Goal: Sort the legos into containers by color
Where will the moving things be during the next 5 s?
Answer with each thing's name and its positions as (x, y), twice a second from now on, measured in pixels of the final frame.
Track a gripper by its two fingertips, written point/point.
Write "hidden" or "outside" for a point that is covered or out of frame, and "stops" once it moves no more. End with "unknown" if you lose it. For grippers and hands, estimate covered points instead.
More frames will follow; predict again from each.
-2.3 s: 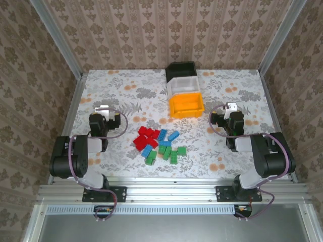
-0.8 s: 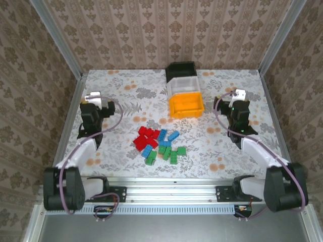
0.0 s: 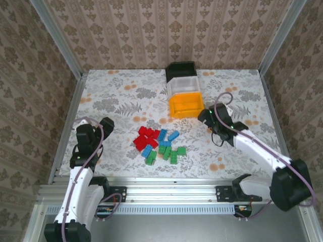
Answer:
black bin: (181, 72) (181, 72) (181, 71) (177, 72) (162, 78) (144, 100) (141, 105) stops
white bin: (184, 87) (184, 87) (183, 86) (181, 87) (173, 91) (166, 104) (163, 106) stops
robot's left gripper: (98, 132)/(108, 120) (104, 136)/(114, 125) (104, 137)/(114, 126) (104, 139)/(113, 127) (103, 140)/(113, 128) (103, 140)/(113, 128) (104, 139)/(114, 128) (108, 136)/(119, 125) (119, 133)/(130, 125) stops
robot's right gripper: (204, 116)/(217, 125) (190, 110)/(198, 117) (190, 108)/(196, 115) (189, 106)/(196, 114) (191, 108)/(195, 113) (196, 104)/(198, 104) (192, 100)/(197, 100) (189, 107)/(201, 106) (188, 157)/(198, 152) (183, 156)/(194, 150) (180, 147)/(188, 142)

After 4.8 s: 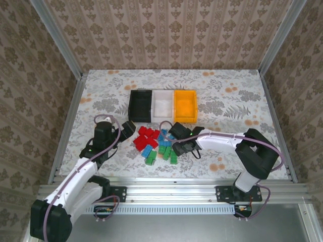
long green brick: (167, 153) (167, 153) (167, 153) (167, 153) (167, 153) (167, 153) (167, 153) (167, 153) hidden (168, 147) (170, 146)
robot's left gripper: (120, 133)/(132, 125) (120, 133)/(132, 125) (122, 124)/(135, 116) (134, 125)/(146, 118) (127, 124)/(139, 116) (125, 126)/(138, 118) (124, 131)/(137, 124) (123, 133)/(136, 125) stops
robot's right gripper: (178, 150)/(188, 144) (183, 143)/(188, 141) (185, 134)/(190, 132) (181, 103)/(186, 102) (181, 103)/(187, 102) (180, 107)/(189, 105) (175, 140)/(184, 137) (173, 163)/(182, 158) (171, 160)/(181, 156) (174, 153)/(180, 152) (178, 154)/(187, 152)

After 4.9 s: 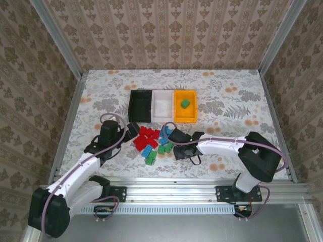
long green brick: (170, 146) (170, 146) (170, 146) (170, 146) (170, 146) (170, 146) (172, 149) (176, 152) (178, 155) hidden (184, 100)
robot's right gripper: (179, 154)/(187, 152) (181, 149)/(185, 148) (183, 113)/(187, 112) (182, 105)/(189, 104) (173, 124)/(182, 122) (168, 141)/(178, 141) (173, 144)/(179, 145) (174, 147)/(184, 147) (177, 151)/(182, 151) (177, 134)/(181, 134) (182, 95)/(185, 95)

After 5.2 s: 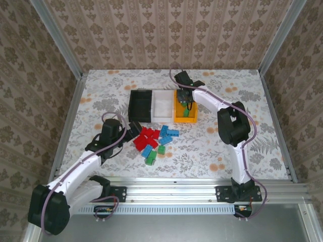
square green brick: (161, 150) hidden hidden hidden hidden hidden hidden hidden hidden (181, 106) (181, 106)
robot's left gripper: (126, 135)/(139, 127) (126, 134)/(139, 125) (116, 137)/(129, 127) (117, 138)/(129, 128) (118, 139)/(131, 129) (125, 137)/(137, 128) (144, 124)/(155, 117) (140, 122)/(151, 115) (115, 134)/(126, 123) (110, 141)/(119, 129) (110, 142)/(120, 130)
robot's right gripper: (183, 98)/(187, 98) (182, 100)/(190, 100) (162, 139)/(173, 138) (155, 148)/(167, 146) (159, 148)/(166, 147) (165, 135)/(173, 134) (180, 96)/(187, 97) (179, 98)/(189, 98) (149, 147)/(161, 143) (143, 162)/(155, 160) (148, 161)/(155, 160)

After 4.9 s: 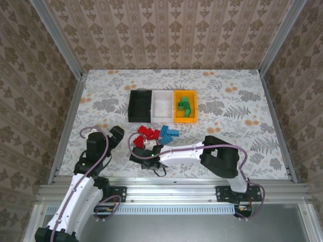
robot's left gripper: (110, 142)/(120, 130) (111, 142)/(120, 130) (114, 140)/(123, 128) (131, 131)/(142, 121) (137, 128)/(149, 120) (136, 128)/(148, 119) (121, 130)/(132, 121) (117, 136)/(128, 125) stops
robot's right gripper: (147, 161)/(156, 160) (151, 159)/(157, 158) (156, 157)/(162, 156) (176, 120)/(182, 120) (179, 100)/(186, 100) (180, 100)/(189, 100) (158, 138)/(166, 135) (153, 155)/(162, 151) (151, 155)/(162, 151) (150, 151)/(161, 148) (151, 150)/(159, 147)

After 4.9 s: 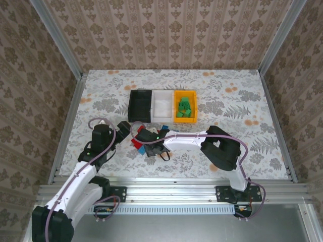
robot's left gripper: (117, 136)/(128, 125) (117, 136)/(128, 125) (121, 135)/(132, 125) (134, 124)/(145, 115) (134, 123)/(146, 115) (132, 124)/(145, 116) (122, 136)/(134, 127) stops
robot's right gripper: (151, 150)/(159, 147) (151, 150)/(159, 147) (158, 142)/(166, 139) (176, 98)/(184, 97) (179, 98)/(188, 98) (177, 101)/(187, 100) (165, 132)/(174, 128) (170, 133)/(179, 127) (168, 133)/(176, 127) (169, 135)/(176, 130) (171, 136)/(176, 133)

